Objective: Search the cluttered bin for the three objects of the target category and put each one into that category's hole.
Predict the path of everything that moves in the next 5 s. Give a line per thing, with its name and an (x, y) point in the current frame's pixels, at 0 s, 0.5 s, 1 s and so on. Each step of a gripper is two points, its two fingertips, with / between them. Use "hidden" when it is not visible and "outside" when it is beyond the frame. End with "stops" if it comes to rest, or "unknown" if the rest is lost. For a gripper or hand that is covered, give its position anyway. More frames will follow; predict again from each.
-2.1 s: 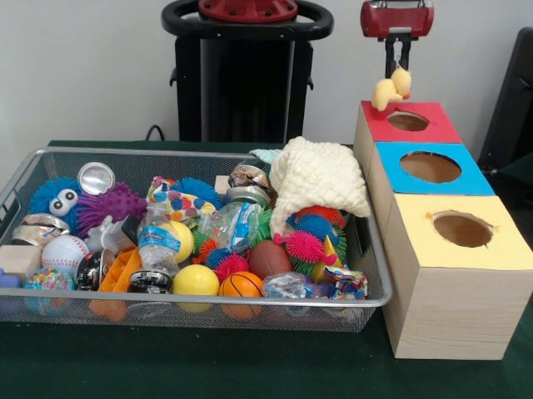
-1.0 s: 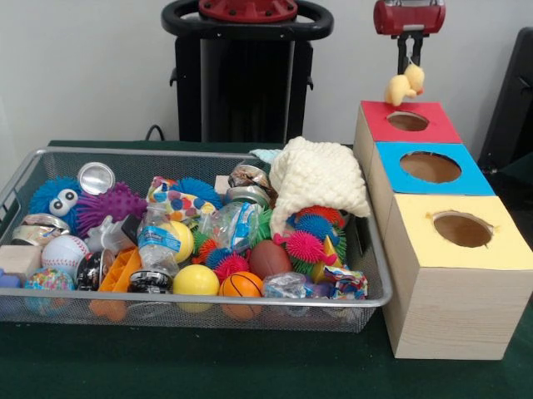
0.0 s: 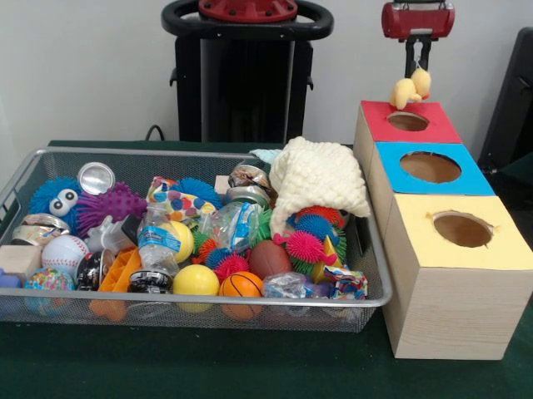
yellow plush duck: (411, 89) (418, 89) (426, 91) (418, 109) (411, 111) (406, 124) hidden hidden hidden hidden hidden
gripper: (411, 80)/(411, 80) (418, 79)/(418, 79) (426, 84)/(426, 84) (430, 90)/(419, 91) (440, 91)/(415, 91) (446, 88)/(421, 89) (459, 74)/(432, 74) (471, 68)/(443, 69) (467, 79)/(436, 78) (416, 93)/(382, 91) (341, 120)/(308, 115)

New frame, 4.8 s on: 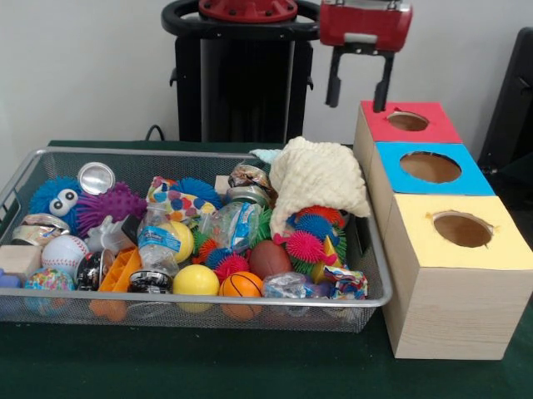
cream knitted cloth: (317, 181) (317, 181) (317, 181) (322, 186) (326, 187) (319, 189) (304, 183) (283, 173) (274, 172) (252, 177) (238, 184)
multicolored spiky caterpillar toy: (312, 230) (312, 230) (312, 230) (316, 229) (321, 228) (313, 229) (290, 226) (264, 220) (257, 218) (244, 222) (240, 229)
crushed clear plastic bottle: (232, 226) (232, 226) (232, 226) (232, 226) (232, 226) (232, 226) (227, 225) (219, 224) (215, 225) (207, 233) (199, 242)
polka dot cloth: (177, 200) (177, 200) (177, 200) (177, 200) (177, 200) (177, 200) (176, 200) (173, 200) (169, 201) (164, 204) (162, 204)
gripper: (365, 109)/(331, 105) (318, 144)/(287, 138) (317, 180)/(287, 175) (330, 201)/(302, 197) (339, 213)/(311, 209) (337, 222)/(309, 218) (298, 211)/(270, 206) (252, 196)/(224, 190) (242, 191)/(214, 184) (214, 198)/(186, 191) (131, 208)/(102, 200)

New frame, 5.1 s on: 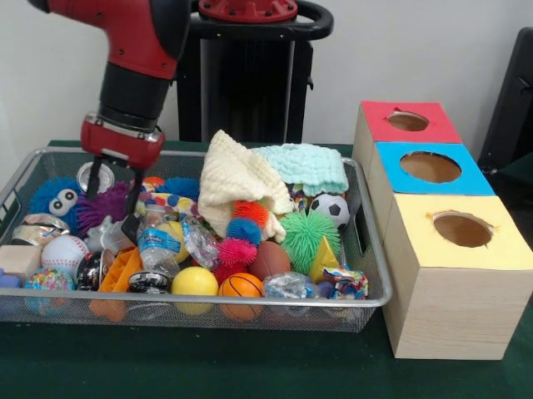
cream knitted cloth: (242, 185) (242, 185) (242, 185) (242, 185) (243, 188) (242, 191) (236, 195) (233, 199) (225, 203) (216, 206) (206, 203)
multicolored spiky caterpillar toy: (243, 229) (243, 229) (243, 229) (243, 229) (243, 229) (242, 231) (233, 237) (228, 244) (216, 248) (206, 251) (183, 244)
crushed clear plastic bottle: (199, 242) (199, 242) (199, 242) (199, 242) (199, 242) (197, 242) (195, 243) (195, 244) (183, 241) (173, 239) (157, 233)
water bottle with blue label: (158, 241) (158, 241) (158, 241) (158, 241) (158, 241) (158, 242) (155, 245) (153, 246) (143, 247) (127, 249) (122, 254)
polka dot cloth: (162, 204) (162, 204) (162, 204) (162, 204) (162, 204) (159, 204) (153, 204) (149, 202) (139, 197) (133, 195) (127, 190)
gripper: (130, 208)/(101, 200) (103, 210)/(74, 201) (119, 199)/(90, 193) (175, 185)/(144, 181) (249, 214)/(218, 214) (255, 220)/(226, 219) (241, 232)/(213, 231) (237, 249)/(208, 248) (218, 260)/(189, 258) (207, 262)/(178, 259) (185, 260)/(155, 256)

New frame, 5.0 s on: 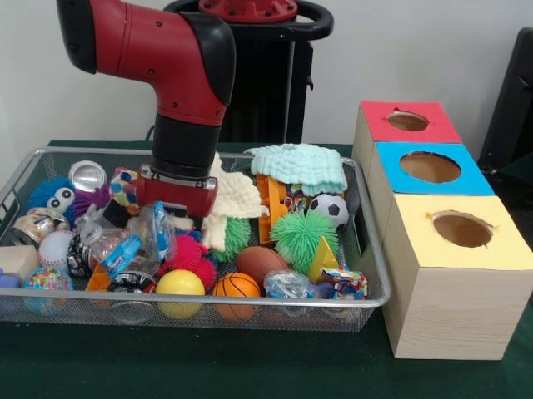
cream knitted cloth: (206, 203) (206, 197) (206, 195) (206, 196) (208, 197) (210, 198) (183, 206) (169, 207) (170, 207) (169, 202) (177, 212)
multicolored spiky caterpillar toy: (183, 244) (179, 243) (179, 244) (179, 246) (176, 248) (168, 242) (102, 202) (74, 190) (76, 186) (80, 160) (61, 165)
crushed clear plastic bottle: (157, 233) (153, 234) (155, 235) (155, 237) (154, 241) (142, 240) (17, 253) (31, 245) stops
water bottle with blue label: (122, 254) (123, 254) (123, 254) (123, 254) (123, 254) (115, 252) (75, 251) (105, 262) stops
gripper: (175, 255)/(146, 251) (167, 254)/(138, 249) (168, 257)/(139, 253) (169, 262)/(139, 258) (167, 260)/(137, 257) (145, 243)/(114, 240) (80, 210)/(48, 204) (68, 208)/(36, 201) (71, 197)/(39, 191) (73, 159)/(41, 151) (67, 143)/(35, 134)

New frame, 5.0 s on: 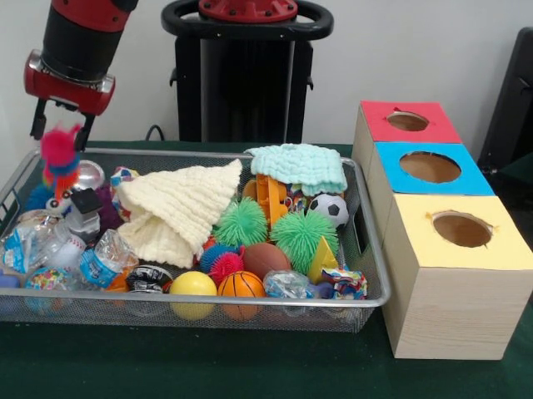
multicolored spiky caterpillar toy: (61, 165) (47, 206) stops
gripper: (69, 147)/(38, 138) (67, 139)/(36, 131) (106, 134)/(77, 128) (183, 121)/(156, 119) (248, 120)/(222, 122) (305, 148)/(281, 152) (313, 165)/(288, 169) (311, 185)/(287, 187) (312, 193)/(287, 196) (313, 188)/(288, 193) (318, 185)/(294, 191)

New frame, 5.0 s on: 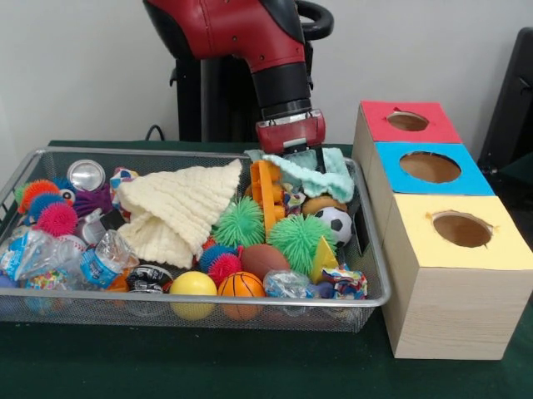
light blue knitted cloth: (308, 173) (314, 179) (320, 178) (319, 178) (317, 180) (317, 180) (317, 179) (316, 176) (312, 173) (307, 173) (301, 174)
orange toy brick: (266, 196) (265, 197) (265, 197) (265, 197) (265, 197) (265, 197) (265, 197) (264, 195) (262, 194) (260, 196) (256, 198)
gripper: (318, 185)/(294, 191) (329, 184)/(304, 190) (350, 180)/(325, 187) (364, 183)/(338, 190) (367, 188)/(341, 195) (363, 194)/(336, 201) (331, 190)/(304, 195) (306, 182)/(281, 185) (297, 179)/(275, 180) (289, 187)/(266, 188) (257, 188)/(233, 192)

